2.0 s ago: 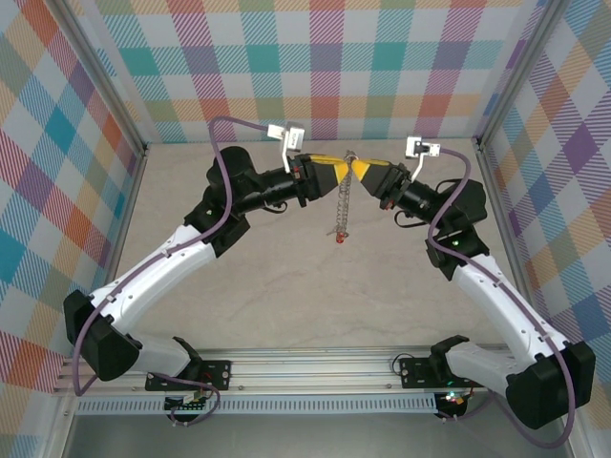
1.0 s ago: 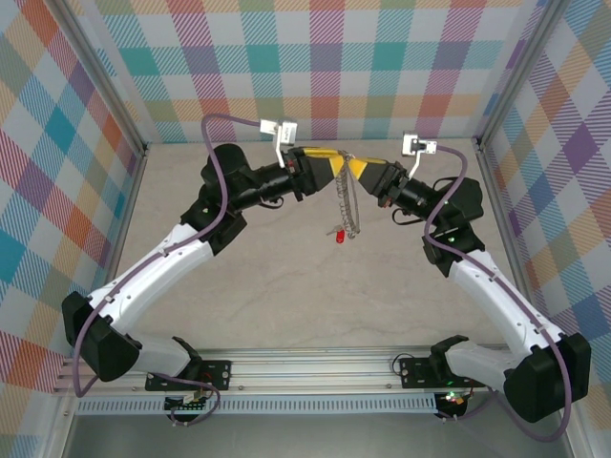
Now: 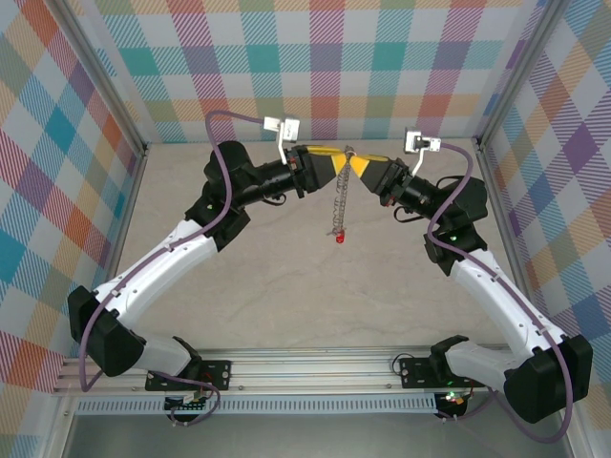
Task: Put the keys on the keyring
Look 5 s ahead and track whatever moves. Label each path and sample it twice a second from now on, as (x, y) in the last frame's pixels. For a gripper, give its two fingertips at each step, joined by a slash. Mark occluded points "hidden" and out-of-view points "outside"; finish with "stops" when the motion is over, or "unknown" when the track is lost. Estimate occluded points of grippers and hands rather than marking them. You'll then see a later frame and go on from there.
large metal keyring with small rings: (342, 194) (345, 194) (343, 193) (342, 193) (345, 195) (349, 203) (349, 205) (351, 206) (352, 198) (359, 183) (358, 181)
robot's left gripper: (339, 152)/(344, 157) (343, 153)/(346, 156) (348, 155)/(349, 156) (349, 157)/(349, 157) (349, 156)/(349, 156) (354, 164)/(354, 164) (354, 167)/(354, 167) (355, 168)/(355, 168) (341, 148)/(352, 161) (343, 140)/(347, 144) (348, 137)/(351, 141)
robot's right gripper: (352, 159)/(352, 159) (352, 159)/(352, 159) (351, 159)/(351, 159) (355, 159)/(356, 157) (369, 166)/(371, 159) (362, 171)/(363, 164) (360, 166)/(361, 165) (360, 169)/(360, 169) (363, 161)/(363, 161) (373, 136)/(373, 136) (369, 134)/(369, 134)

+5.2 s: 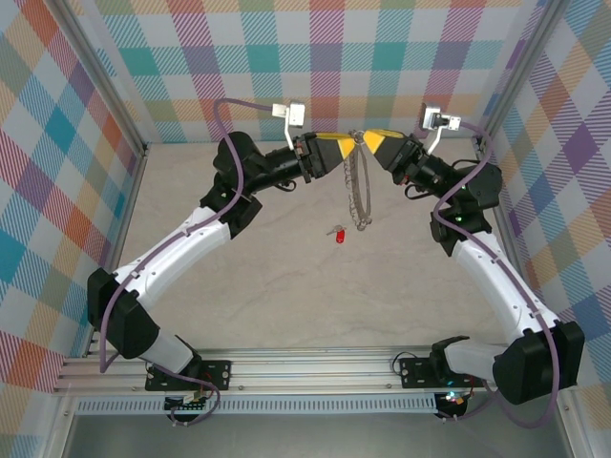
large metal keyring with small rings: (358, 181) (356, 178) (354, 175) (359, 181) (352, 192) (350, 196) (350, 198) (350, 199) (355, 185) (360, 166) (360, 165)
robot's left gripper: (350, 139)/(353, 142) (351, 138)/(354, 142) (355, 139)/(357, 141) (358, 147)/(358, 147) (357, 160)/(357, 161) (357, 166)/(357, 167) (358, 166)/(358, 167) (357, 164)/(357, 165) (338, 138)/(343, 143) (349, 130)/(351, 133) (354, 130)/(356, 133)
robot's right gripper: (366, 134)/(366, 134) (365, 135)/(365, 135) (363, 136)/(363, 136) (366, 138)/(367, 135) (371, 163)/(373, 156) (368, 167)/(369, 162) (364, 163)/(364, 160) (360, 163)/(360, 162) (365, 148)/(365, 148) (373, 126)/(373, 126) (371, 125)/(371, 125)

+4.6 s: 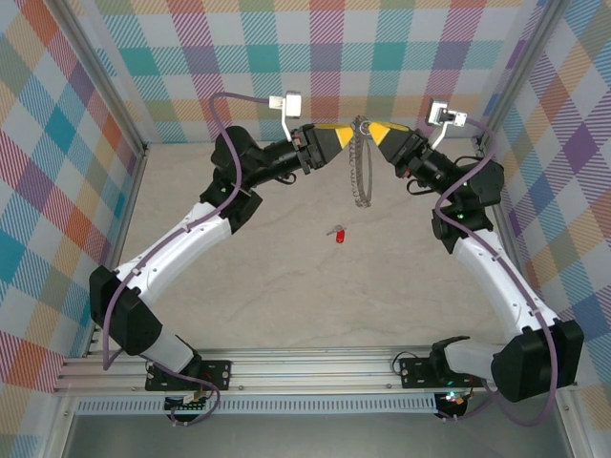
large metal keyring with small rings: (361, 162) (360, 166) (359, 170) (356, 170) (357, 167) (358, 167) (361, 168) (362, 170) (356, 178) (337, 189) (340, 191)
robot's left gripper: (350, 129)/(352, 132) (356, 132)/(358, 135) (358, 132)/(360, 135) (359, 132)/(360, 134) (359, 131)/(360, 132) (360, 132)/(360, 132) (361, 131)/(362, 132) (362, 131)/(362, 131) (360, 147)/(360, 147) (345, 152)/(346, 152) (337, 157)/(337, 157)
robot's right gripper: (372, 125)/(372, 125) (371, 126)/(370, 125) (367, 126)/(367, 126) (366, 126)/(366, 125) (366, 126)/(366, 125) (366, 125)/(366, 125) (366, 125)/(366, 125) (366, 125)/(366, 125) (386, 138)/(388, 135) (386, 158)/(393, 160) (369, 167)/(380, 176)

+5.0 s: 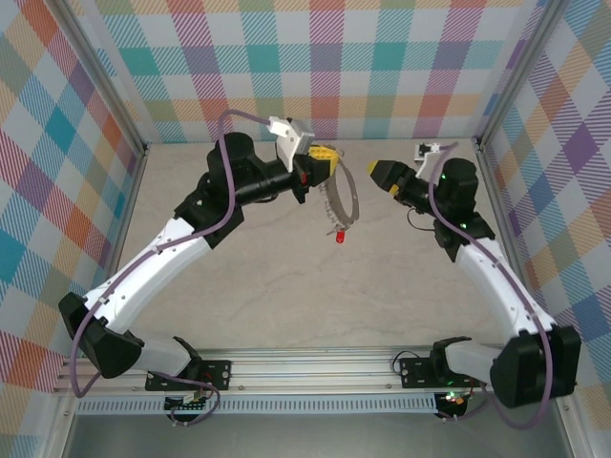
large metal keyring with small rings: (340, 191) (313, 201) (295, 203) (295, 207) (299, 205) (300, 206) (295, 209) (297, 209) (314, 207) (331, 204) (349, 211)
key with red tag: (338, 233) (338, 233) (338, 233) (338, 233) (338, 233) (338, 233) (340, 232) (349, 220) (358, 206) (367, 192) (363, 188)
robot's left gripper: (337, 157)/(337, 157) (304, 176)/(304, 177) (291, 175)/(291, 175) (291, 179)/(291, 179) (290, 180)/(290, 180) (290, 180)/(290, 181) (290, 181)/(290, 182) (295, 181)/(295, 181) (313, 172)/(313, 172) (330, 178)/(330, 178) (354, 180)/(354, 180)
robot's right gripper: (369, 166)/(380, 175) (344, 211)/(355, 216) (340, 224)/(352, 228) (341, 222)/(352, 231) (341, 224)/(350, 231) (340, 225)/(346, 230) (343, 227)/(343, 227) (350, 205)/(350, 205) (361, 171)/(361, 171) (372, 178)/(372, 178) (365, 177)/(365, 176)

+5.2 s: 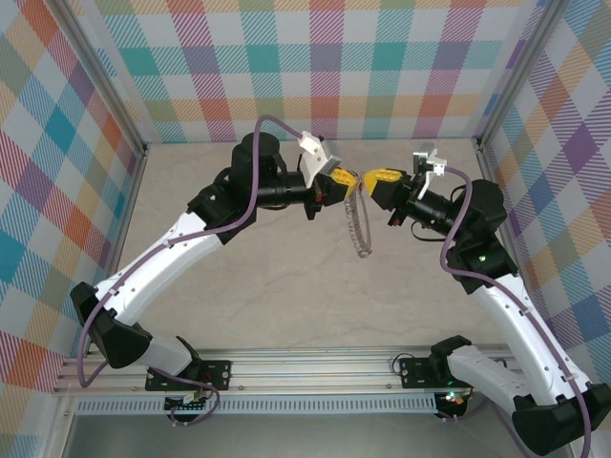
large metal keyring with small rings: (357, 215) (357, 214) (358, 214) (358, 212) (359, 207) (360, 202) (357, 207) (354, 207) (352, 204) (351, 198) (349, 192)
key with red tag: (361, 187) (360, 188) (359, 189) (359, 189) (361, 188) (362, 186) (357, 188) (356, 189) (356, 185) (356, 178) (353, 173)
robot's left gripper: (355, 183)/(355, 183) (356, 184)/(356, 184) (356, 185)/(356, 185) (357, 183)/(357, 183) (356, 181)/(356, 181) (355, 179)/(355, 179) (354, 178)/(354, 178) (356, 178)/(356, 178) (355, 167)/(355, 167) (352, 162)/(352, 162) (346, 156)/(346, 156)
robot's right gripper: (367, 175)/(367, 175) (365, 174)/(365, 174) (362, 179)/(362, 179) (362, 178)/(362, 178) (365, 173)/(365, 173) (367, 175)/(367, 175) (364, 180)/(364, 179) (367, 181)/(367, 181) (373, 186)/(376, 182) (383, 163)/(390, 159) (388, 141)/(389, 141)

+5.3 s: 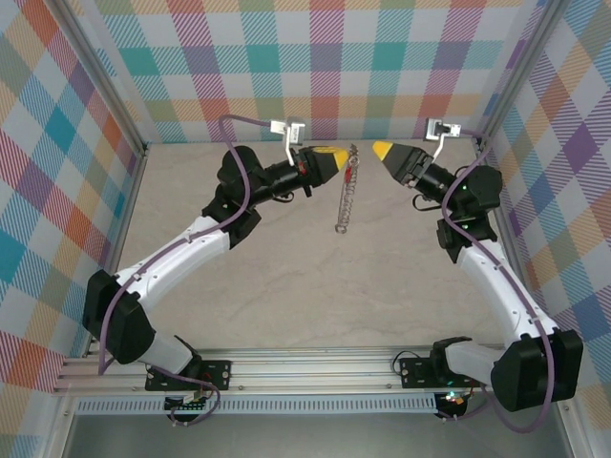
large metal keyring with small rings: (347, 189) (354, 189) (352, 187) (350, 188) (340, 189) (336, 188) (336, 191) (332, 195) stops
robot's left gripper: (345, 153)/(345, 153) (347, 153)/(347, 153) (348, 154)/(348, 154) (348, 154)/(348, 154) (348, 154)/(348, 154) (348, 155)/(348, 155) (316, 140)/(323, 145) (325, 143)/(329, 147) (328, 154)/(331, 157) (331, 158)/(332, 160) (335, 158)/(337, 160)
robot's right gripper: (375, 145)/(374, 145) (362, 157)/(362, 157) (357, 160)/(356, 160) (355, 161)/(355, 161) (354, 159)/(355, 159) (353, 160)/(353, 160) (348, 166)/(348, 166) (344, 168)/(344, 168) stops

